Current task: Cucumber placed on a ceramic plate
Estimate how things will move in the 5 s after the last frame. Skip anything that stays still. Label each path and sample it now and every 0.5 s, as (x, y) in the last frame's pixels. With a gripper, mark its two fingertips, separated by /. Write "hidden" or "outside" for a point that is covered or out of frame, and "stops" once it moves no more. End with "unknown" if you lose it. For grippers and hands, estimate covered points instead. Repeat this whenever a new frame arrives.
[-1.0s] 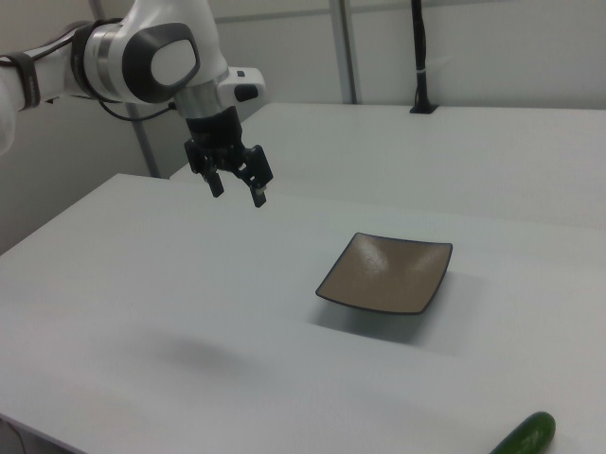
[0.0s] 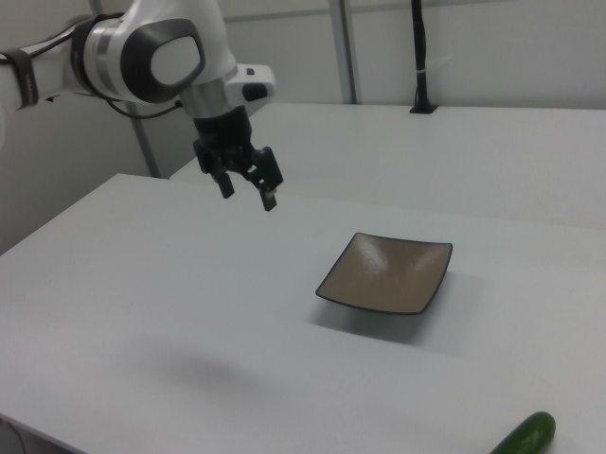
green cucumber: (518, 445) (518, 445) (518, 445) (518, 445) (518, 445) (509, 406) (494, 339) (452, 291) (385, 260) (377, 262) (379, 269)
gripper: (270, 207)/(231, 196) (351, 243)/(307, 227) (451, 323)/(399, 297) (527, 424)/(474, 386) outside/(497, 431) outside/(516, 443) (546, 401)/(522, 384) (464, 252)/(446, 242) (396, 249)/(379, 240) (403, 260)/(369, 243) (393, 249)/(362, 231)

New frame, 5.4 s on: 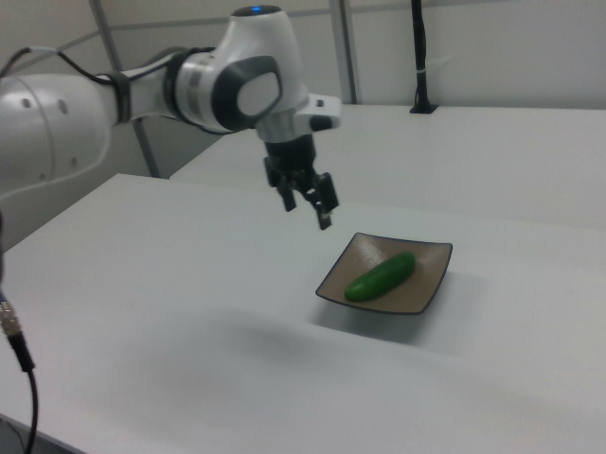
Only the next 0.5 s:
gripper: (326, 227)/(293, 211) (267, 216)/(231, 204)

